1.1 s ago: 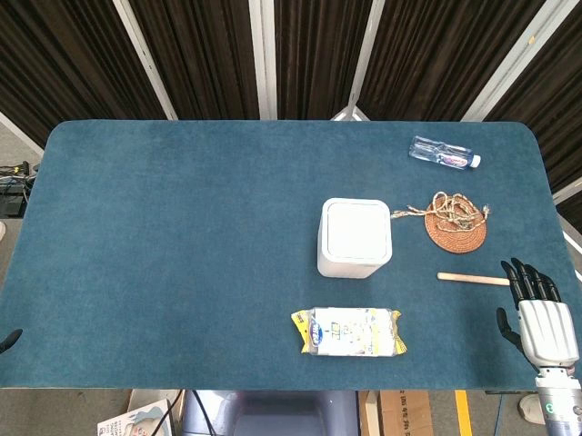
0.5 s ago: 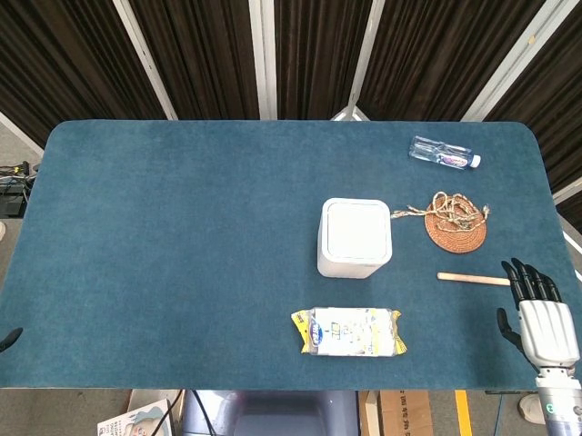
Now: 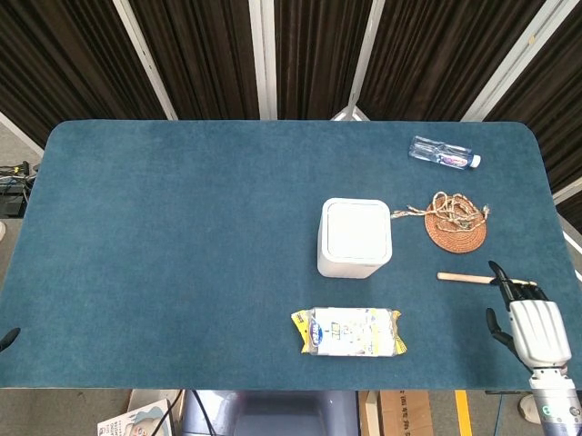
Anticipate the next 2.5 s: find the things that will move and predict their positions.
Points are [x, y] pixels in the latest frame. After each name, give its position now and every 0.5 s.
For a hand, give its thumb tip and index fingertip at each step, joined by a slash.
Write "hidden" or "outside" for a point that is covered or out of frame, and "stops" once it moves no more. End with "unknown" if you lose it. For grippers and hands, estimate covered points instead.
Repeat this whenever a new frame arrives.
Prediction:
right robot hand: [489, 309]/[490, 262] [463, 288]/[443, 244] [422, 282]/[394, 246] [407, 282]/[377, 249] [400, 281]/[369, 249] [403, 277]/[374, 245]

